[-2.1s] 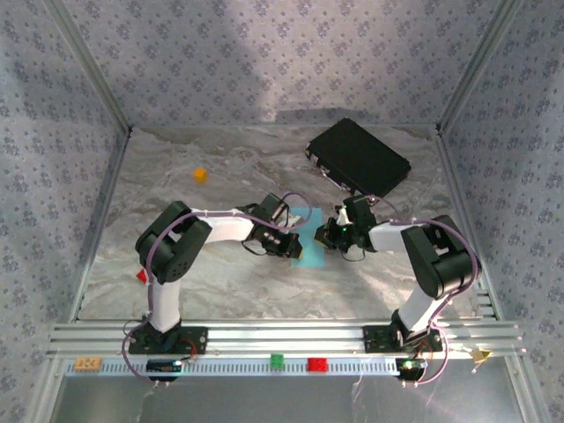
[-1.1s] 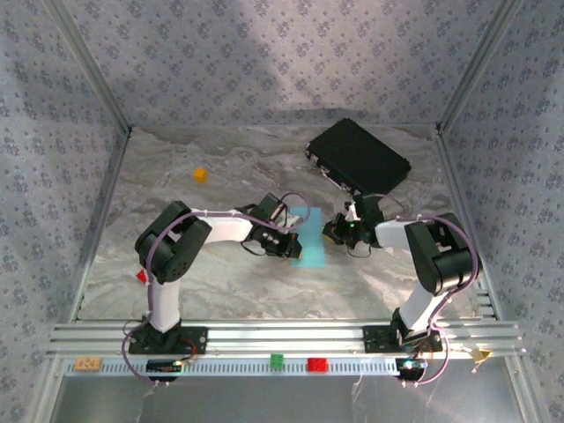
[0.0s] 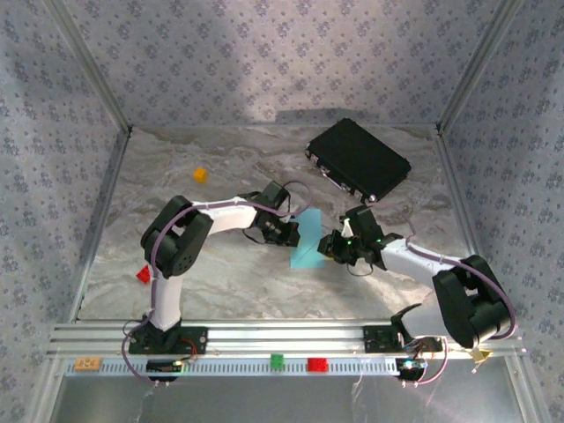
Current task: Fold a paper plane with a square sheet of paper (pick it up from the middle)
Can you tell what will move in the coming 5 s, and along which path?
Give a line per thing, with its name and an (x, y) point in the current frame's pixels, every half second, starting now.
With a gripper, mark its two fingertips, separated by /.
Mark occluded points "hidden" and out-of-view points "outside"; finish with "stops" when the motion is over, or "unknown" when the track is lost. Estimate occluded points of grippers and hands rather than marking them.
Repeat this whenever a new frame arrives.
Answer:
light blue folded paper: (307, 237) (307, 237) (307, 237) (308, 237) (308, 236) (308, 236) (313, 233) (327, 231) (333, 231) (313, 236) (307, 238)
robot's left gripper: (297, 246)/(297, 246) (298, 247)/(298, 247) (298, 247)/(298, 247) (298, 247)/(298, 247) (298, 247)/(299, 247) (298, 247)/(299, 247) (293, 232)/(298, 232) (276, 220)/(284, 221) (228, 208)/(249, 207) (203, 209)/(233, 202) (226, 219)/(252, 214)
robot's right gripper: (318, 249)/(322, 252) (315, 255)/(324, 260) (311, 251)/(320, 257) (311, 237)/(319, 244) (312, 236)/(317, 240) (314, 237)/(316, 238) (320, 233)/(320, 233) (327, 222)/(327, 222) (337, 223)/(338, 223) (304, 232)/(308, 231) (307, 230)/(316, 232)

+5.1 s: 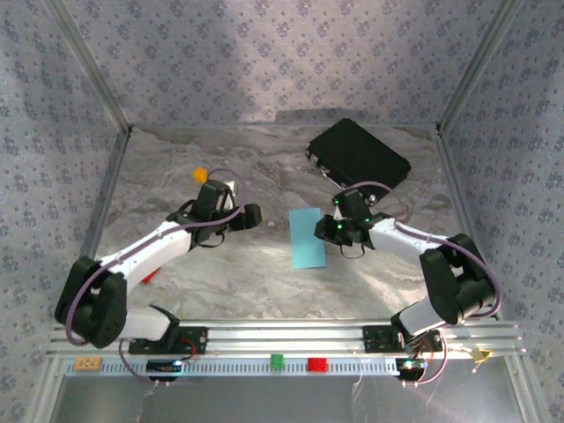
light blue folded paper: (307, 238) (307, 238) (308, 239) (308, 239) (308, 239) (308, 239) (309, 238) (303, 237) (299, 236) (297, 236) (294, 236)
robot's left gripper: (234, 219)/(258, 215) (272, 232)/(285, 229) (282, 237)/(292, 234) (290, 240)/(297, 237) (292, 240)/(299, 237) (294, 241)/(300, 238) (295, 240)/(297, 239) (292, 237)/(292, 237) (284, 237)/(285, 237) stops

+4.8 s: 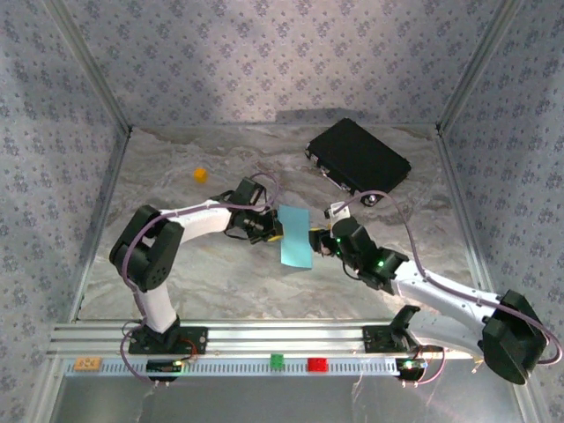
light blue folded paper: (295, 236) (292, 236) (292, 236) (292, 236) (292, 236) (291, 235) (289, 236) (288, 239) (286, 242) stops
robot's left gripper: (282, 236)/(282, 236) (280, 236)/(280, 236) (279, 235)/(279, 235) (279, 235)/(279, 235) (279, 235)/(279, 235) (279, 235)/(279, 235) (263, 229)/(277, 223) (272, 211)/(277, 209) (281, 219)/(283, 219) (283, 227)/(284, 226) (283, 227)/(284, 226)
robot's right gripper: (313, 230)/(328, 226) (308, 242)/(319, 235) (286, 267)/(295, 254) (277, 265)/(285, 252) (280, 257)/(283, 253) (282, 254)/(282, 254) (289, 244)/(289, 243) (278, 255)/(278, 255) (278, 259)/(278, 259) (280, 257)/(280, 257) (289, 254)/(289, 254)

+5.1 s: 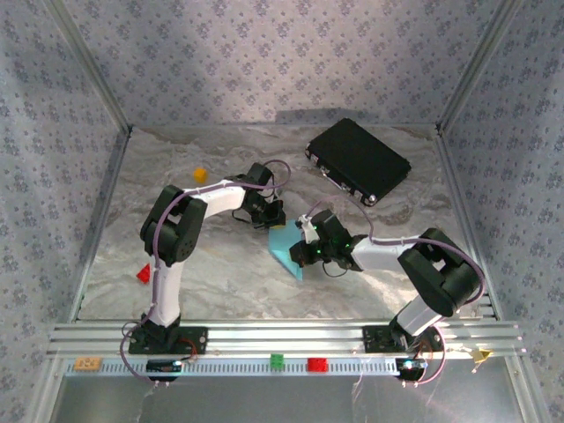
robot's left gripper: (283, 227)/(284, 226) (283, 227)/(284, 226) (283, 227)/(284, 226) (283, 227)/(284, 226) (283, 227)/(284, 226) (284, 227)/(284, 227) (279, 222)/(286, 220) (278, 238)/(278, 238) (284, 244)/(284, 244) (284, 250)/(284, 250) (282, 253)/(282, 253)

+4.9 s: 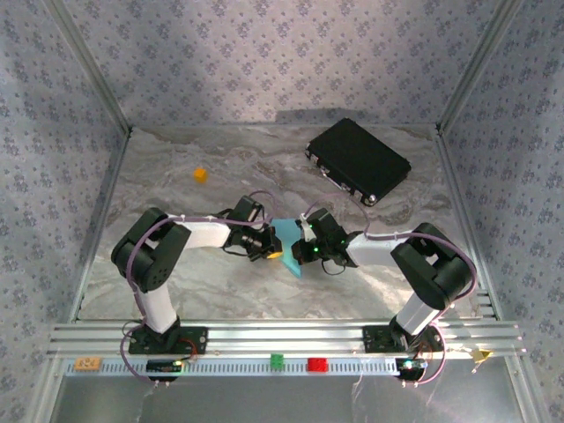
robot's right gripper: (294, 251)/(294, 251) (293, 250)/(300, 248) (288, 254)/(289, 254) (279, 262)/(280, 262) (285, 267)/(285, 267) (291, 273)/(292, 273) (298, 278)/(299, 278) (288, 262)/(289, 262) (292, 267)/(292, 267) stops

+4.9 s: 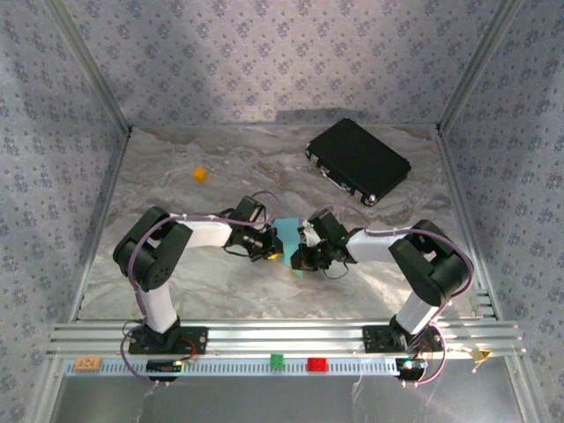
robot's left gripper: (282, 254)/(282, 254) (274, 247)/(274, 247) (266, 240)/(266, 239) (279, 247)/(279, 247) (277, 247)/(277, 247) (277, 246)/(277, 246) (277, 246)/(277, 246) (279, 243)/(279, 243) (278, 240)/(278, 240) (276, 234)/(276, 234) (281, 247)/(281, 247)
robot's right gripper: (292, 267)/(292, 267) (292, 266)/(292, 266) (292, 266)/(292, 266) (292, 265)/(292, 265) (288, 260)/(288, 260) (280, 256)/(280, 256) (295, 267)/(295, 267) (301, 273)/(301, 273) (291, 257)/(291, 257) stops

